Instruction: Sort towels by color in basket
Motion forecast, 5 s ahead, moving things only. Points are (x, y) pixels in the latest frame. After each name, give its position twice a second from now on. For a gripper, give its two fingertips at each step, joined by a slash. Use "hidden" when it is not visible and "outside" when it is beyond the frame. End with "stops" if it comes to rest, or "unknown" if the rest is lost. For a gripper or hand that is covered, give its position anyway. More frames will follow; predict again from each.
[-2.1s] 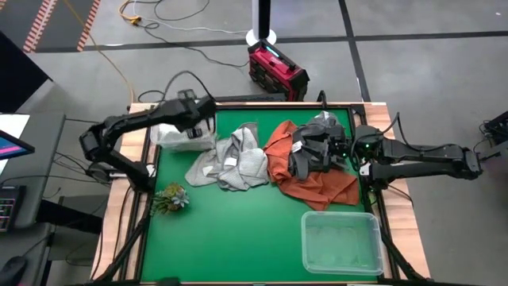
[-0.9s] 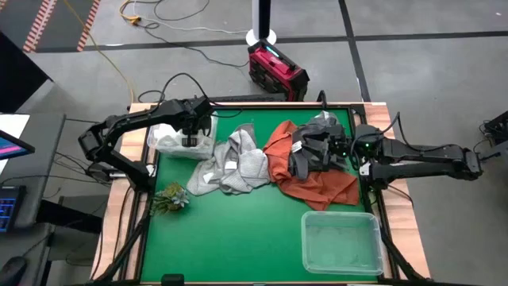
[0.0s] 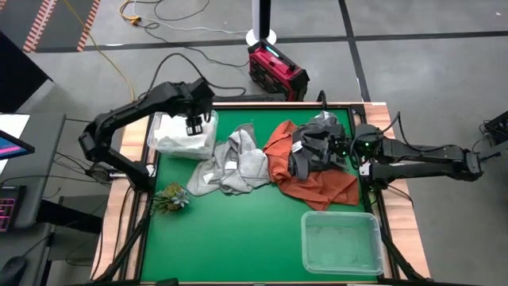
dark gray towel: (314, 153) (314, 153) (314, 153) (314, 153) (313, 154) (312, 154) (347, 164) (383, 175) (357, 180) (385, 198) (419, 203)
robot's left gripper: (197, 109)/(198, 119) (232, 145)/(232, 155) (241, 163)/(242, 173) (249, 160)/(250, 171) (248, 168)/(249, 179) (235, 152)/(237, 164) (223, 130)/(227, 141) (219, 120)/(223, 130) (217, 120)/(222, 130) (213, 121)/(218, 131) (209, 116)/(214, 125)
robot's right gripper: (301, 145)/(303, 135) (301, 145)/(303, 135) (299, 150)/(302, 140) (323, 145)/(328, 136) (321, 151)/(324, 147) (316, 154)/(316, 154) (362, 166)/(362, 166) (425, 154)/(424, 153) (398, 161)/(397, 160) (454, 182)/(452, 181) (491, 168)/(489, 167)

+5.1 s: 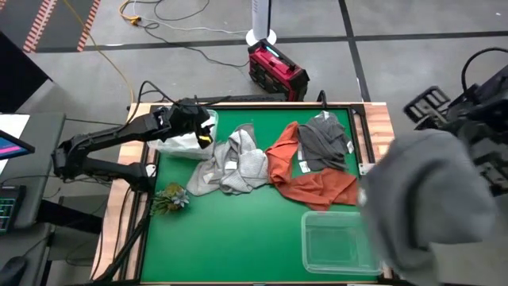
dark gray towel: (425, 203) (390, 191) (377, 208) (352, 222) (334, 225) (333, 230) (332, 234) (333, 238) stops
robot's left gripper: (209, 116)/(214, 125) (209, 116)/(214, 125) (209, 116)/(214, 125) (209, 117)/(213, 126) (208, 122)/(213, 131) (211, 125)/(215, 134) (214, 129)/(219, 138) (213, 136)/(217, 145) (214, 144)/(217, 153) stops
robot's right gripper: (465, 173)/(463, 171) (418, 170)/(417, 169) (439, 209)/(436, 207) (348, 200)/(348, 199) (355, 222)/(355, 222) (355, 230)/(355, 230) (340, 247)/(340, 247) (339, 250)/(340, 250) (330, 247)/(333, 246) (333, 252)/(343, 247) (337, 218)/(347, 211)

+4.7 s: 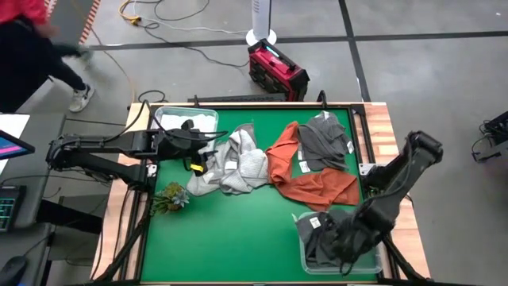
robot's right gripper: (334, 249)/(344, 243) (324, 212)/(331, 203) (311, 215)/(314, 203) (315, 227)/(314, 218) (325, 229)/(325, 228) (337, 241)/(337, 239) (343, 233)/(343, 220) (354, 222)/(354, 211) (361, 219)/(359, 213) (355, 226)/(355, 226) (351, 229)/(350, 227)

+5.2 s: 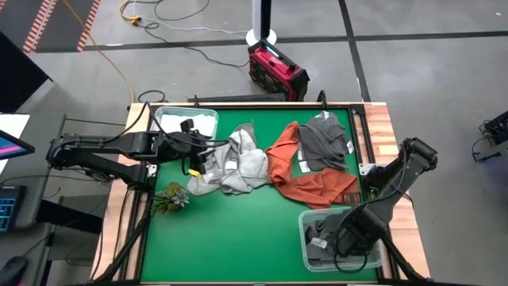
dark gray towel: (337, 240) (337, 240) (337, 237) (337, 233) (330, 231) stops
orange towel: (303, 168) (303, 168) (303, 168) (303, 168) (303, 168) (303, 168) (303, 168) (303, 168) (303, 167) (304, 177) (308, 194)
robot's right gripper: (353, 228)/(353, 222) (348, 223)/(347, 217) (353, 212)/(351, 206) (344, 216)/(344, 215) (315, 235)/(315, 234) (323, 226)/(324, 223) (321, 203)/(324, 191) (285, 170)/(286, 161) (284, 172)/(281, 160) (290, 156)/(290, 156) (319, 184)/(319, 184)

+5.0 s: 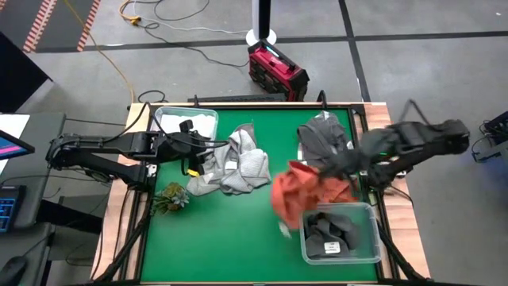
orange towel: (306, 193) (335, 211) (340, 213) (333, 220) (333, 222) (333, 223) (333, 223) stops
robot's right gripper: (314, 181)/(314, 181) (349, 202)/(349, 201) (350, 206)/(350, 205) (334, 225)/(334, 224) (326, 235)/(327, 227) (334, 229)/(337, 217) (314, 195)/(319, 184) (311, 198)/(317, 188) (315, 199)/(319, 192) (317, 197)/(317, 197) (329, 228)/(329, 228)

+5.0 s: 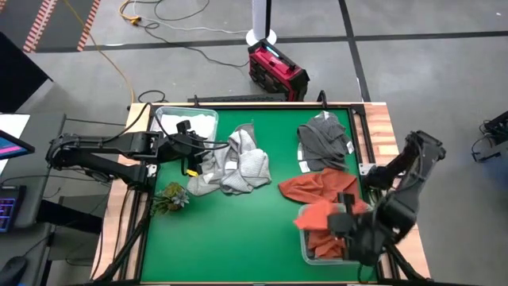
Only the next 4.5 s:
robot's right gripper: (330, 230)/(330, 230) (345, 242)/(345, 241) (334, 238)/(334, 237) (314, 231)/(315, 229) (323, 234)/(326, 222) (312, 197)/(316, 183) (327, 221)/(330, 206) (353, 247)/(359, 233) (308, 181)/(316, 168) (313, 134)/(320, 123)

